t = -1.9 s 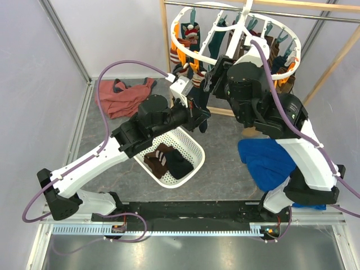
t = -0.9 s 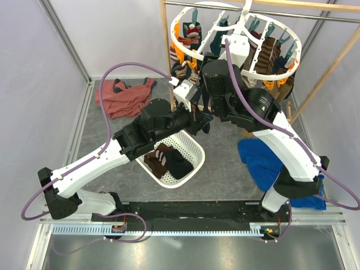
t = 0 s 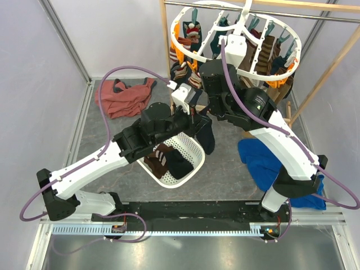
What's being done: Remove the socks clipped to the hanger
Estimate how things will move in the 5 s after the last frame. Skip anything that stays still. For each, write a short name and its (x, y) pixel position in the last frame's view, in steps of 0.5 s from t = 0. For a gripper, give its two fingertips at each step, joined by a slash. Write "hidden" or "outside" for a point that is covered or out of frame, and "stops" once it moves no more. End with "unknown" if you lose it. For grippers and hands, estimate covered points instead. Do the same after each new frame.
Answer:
plain dark sock: (205, 130) (172, 143) (174, 151) stops
navy Santa sock: (195, 92) (198, 96) (197, 96) (200, 96) (200, 96) (198, 97) (199, 105) (202, 112) (203, 113) (204, 115) (204, 118)
navy Santa sock: (181, 83) (184, 86) (184, 87) (186, 87) (185, 87) (185, 89) (191, 92) stops
beige sock with striped cuff: (175, 67) (175, 72) (175, 73) (177, 73) (176, 73) (177, 75) (180, 78) (183, 83) (181, 81) stops
beige sock with striped cuff: (181, 60) (181, 63) (181, 64) (181, 64) (181, 64) (181, 65) (179, 70) (177, 75) (177, 73) stops
robot's left gripper: (208, 118)/(208, 118) (173, 131)/(173, 131) (166, 131)/(180, 132) (186, 112)/(200, 117) (192, 105)/(207, 110) (201, 104)/(201, 104) (200, 113)/(200, 113) (203, 123)/(203, 123) (204, 124)/(204, 124) (205, 125)/(205, 125) (207, 127)/(207, 127)
robot's right gripper: (214, 70)/(214, 70) (219, 72)/(219, 72) (220, 74)/(220, 74) (219, 72)/(220, 73) (218, 72)/(218, 72) (216, 73)/(218, 74) (218, 75)/(230, 78) (204, 70)/(217, 72) (205, 72)/(219, 73) (201, 72)/(216, 73) (205, 72)/(213, 73)

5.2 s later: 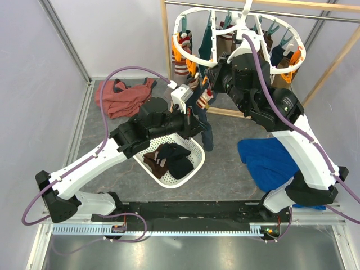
navy Santa sock: (205, 119) (197, 129) (170, 146) (168, 150) (167, 155) stops
navy Santa sock: (193, 94) (195, 95) (200, 98) (198, 98) (197, 98) (199, 104) (201, 109) (199, 109) stops
beige sock with striped cuff: (181, 80) (182, 83) (184, 90) (184, 90) (184, 89) (186, 90) (191, 93) (191, 92) (183, 87) (183, 87) (188, 90)
beige sock with striped cuff: (178, 72) (178, 75) (176, 80) (176, 80) (177, 80) (178, 81) (181, 84) (181, 83) (179, 78) (179, 78) (180, 82)
robot's left gripper: (207, 127)/(207, 127) (199, 128)/(199, 128) (168, 139)/(169, 139) (164, 130)/(179, 130) (183, 108)/(196, 114) (197, 106)/(198, 106) (202, 110)/(202, 110) (198, 112)/(198, 112) (197, 108)/(197, 108) (196, 110)/(196, 110) (198, 111)/(198, 111)
robot's right gripper: (211, 72)/(211, 72) (213, 71)/(213, 71) (215, 73)/(215, 73) (215, 74)/(215, 74) (214, 74)/(214, 74) (212, 76)/(212, 76) (219, 75)/(229, 78) (214, 68)/(225, 70) (201, 72)/(214, 73) (196, 71)/(211, 72) (193, 69)/(209, 70)

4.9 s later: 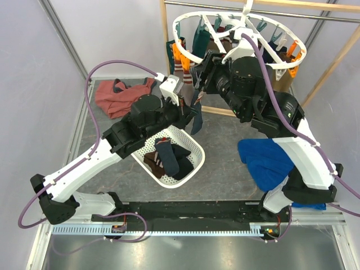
navy Santa sock: (197, 109) (200, 112) (202, 114) (203, 112) (203, 111) (202, 113) (205, 110) (206, 103) (209, 107) stops
robot's left gripper: (197, 111)/(197, 111) (200, 112)/(200, 112) (202, 112)/(202, 112) (202, 112)/(202, 112) (203, 112)/(203, 112) (203, 113)/(203, 113) (205, 114)/(205, 114) (210, 112)/(210, 112) (196, 99)/(204, 100) (193, 73)/(204, 73) (197, 64)/(201, 64)
robot's right gripper: (192, 68)/(208, 69) (197, 71)/(215, 72) (196, 72)/(215, 73) (193, 70)/(212, 71) (201, 66)/(207, 66) (197, 73)/(216, 73) (211, 109)/(230, 103) (198, 131)/(214, 123) (211, 123)/(211, 123) stops

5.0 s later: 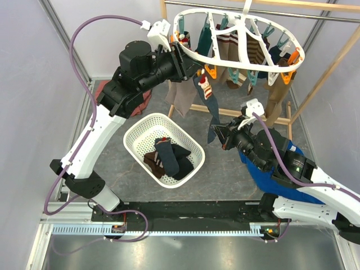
navy Santa sock: (210, 104) (203, 139) (174, 150) (170, 150) stops
beige sock with striped cuff: (184, 88) (183, 81) (184, 84) (183, 85) (184, 88) (186, 91) (186, 94) (190, 94) (199, 95) (200, 98) (199, 98)
beige sock with striped cuff: (174, 78) (177, 74) (175, 77) (174, 77) (175, 80) (176, 81) (176, 84) (179, 85) (188, 86) stops
robot's left gripper: (197, 64)/(202, 64) (199, 63)/(199, 63) (202, 64)/(202, 64) (203, 63)/(203, 63) (205, 65)/(205, 65) (210, 73)/(210, 73) (206, 76)/(206, 76) (202, 79)/(208, 78) (187, 74)/(196, 73) (186, 66)/(195, 65) (191, 64)/(200, 64)
robot's right gripper: (213, 125)/(213, 125) (200, 131)/(200, 131) (174, 141)/(178, 139) (184, 134)/(200, 126) (194, 123)/(213, 116) (183, 120)/(203, 111) (177, 102)/(197, 95) (190, 99)/(190, 99) (196, 104)/(196, 104) (194, 107)/(194, 107) (194, 106)/(194, 106)

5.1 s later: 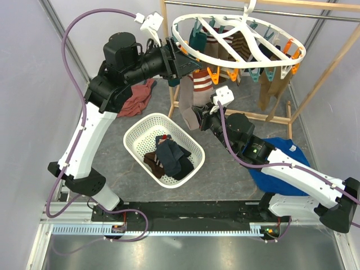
beige sock with striped cuff: (199, 98) (198, 99) (194, 106) (187, 125) (181, 140) stops
robot's left gripper: (191, 64)/(201, 64) (196, 61)/(196, 61) (196, 59)/(196, 59) (196, 59)/(196, 59) (196, 59)/(196, 59) (196, 58)/(196, 58) (197, 59)/(197, 59) (200, 59)/(200, 59) (202, 59)/(202, 59) (199, 61)/(204, 59) (188, 58)/(197, 55)
robot's right gripper: (194, 106)/(194, 106) (193, 107)/(193, 107) (191, 111)/(191, 111) (183, 124)/(183, 124) (172, 138)/(181, 133) (167, 141)/(175, 134) (175, 131)/(186, 125) (176, 106)/(197, 99) (174, 81)/(193, 79) (188, 84)/(188, 84) (186, 87)/(186, 87)

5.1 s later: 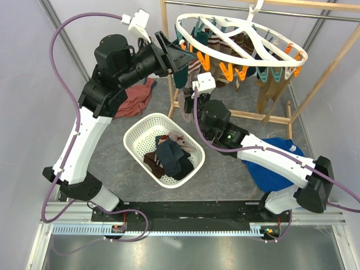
beige sock with striped cuff: (188, 91) (188, 92) (189, 93) (187, 91) (186, 90) (185, 94) (182, 108) (175, 126) (168, 143) (161, 159) (161, 157)
robot's left gripper: (186, 58)/(195, 55) (179, 57)/(190, 54) (185, 55)/(195, 52) (184, 52)/(194, 50) (182, 49)/(192, 47) (189, 48)/(189, 48) (188, 48)/(189, 48) (183, 48)/(190, 47) (168, 58)/(181, 55) (151, 72)/(170, 68) (143, 93)/(159, 97)
robot's right gripper: (185, 88)/(185, 88) (187, 89)/(187, 89) (186, 90)/(186, 90) (182, 88)/(182, 88) (182, 87)/(182, 87) (181, 88)/(181, 88) (182, 100)/(182, 100) (170, 115)/(170, 115) (159, 134)/(163, 130) (161, 136)/(177, 122) (188, 117)/(209, 106)

